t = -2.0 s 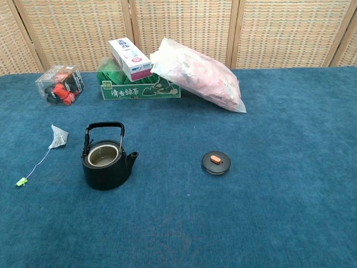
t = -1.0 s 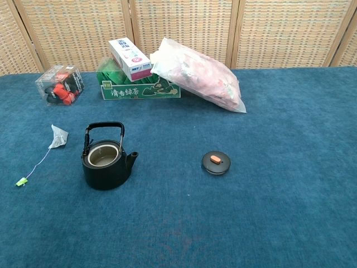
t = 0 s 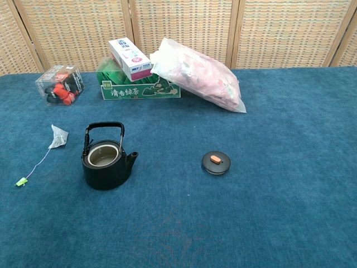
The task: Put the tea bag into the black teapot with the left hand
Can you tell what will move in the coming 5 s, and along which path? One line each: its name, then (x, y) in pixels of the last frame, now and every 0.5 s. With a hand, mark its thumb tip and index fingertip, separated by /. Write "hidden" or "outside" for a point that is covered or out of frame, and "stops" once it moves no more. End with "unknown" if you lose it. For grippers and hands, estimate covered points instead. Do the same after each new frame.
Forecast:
left robot hand: outside (0, 176)/(9, 164) (7, 188)/(17, 176) (13, 188)/(21, 176) (16, 187)/(23, 177) (17, 187)/(24, 177) (20, 186)/(27, 177) (25, 185)/(30, 177) (26, 179)/(29, 177) (21, 165)/(23, 162) (12, 131)/(14, 129)

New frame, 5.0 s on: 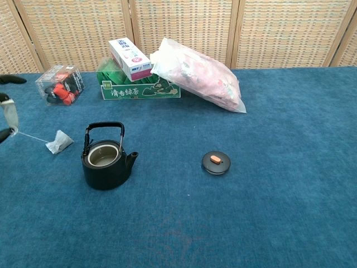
white tea bag with string: (59, 142) (42, 184) (73, 147) (90, 156) (100, 154) stops
left robot hand: (12, 131)/(14, 129) (14, 100)/(16, 98) (38, 83)/(41, 80) (61, 75)/(64, 72) (66, 76)/(69, 74) (55, 96)/(58, 94) (37, 127)/(40, 124) (21, 154)/(24, 152) (15, 168)/(23, 163) (15, 162)/(32, 152) (15, 148)/(42, 133)

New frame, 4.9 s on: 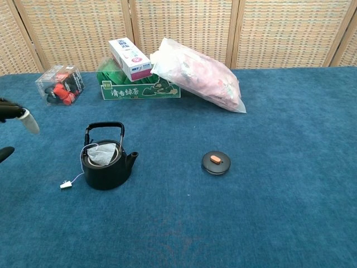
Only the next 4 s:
left robot hand: (13, 149)/(37, 132) (22, 145)/(63, 133) (43, 154)/(84, 146) (63, 161)/(98, 156) (73, 166)/(105, 161) (68, 157)/(104, 151) outside outside outside

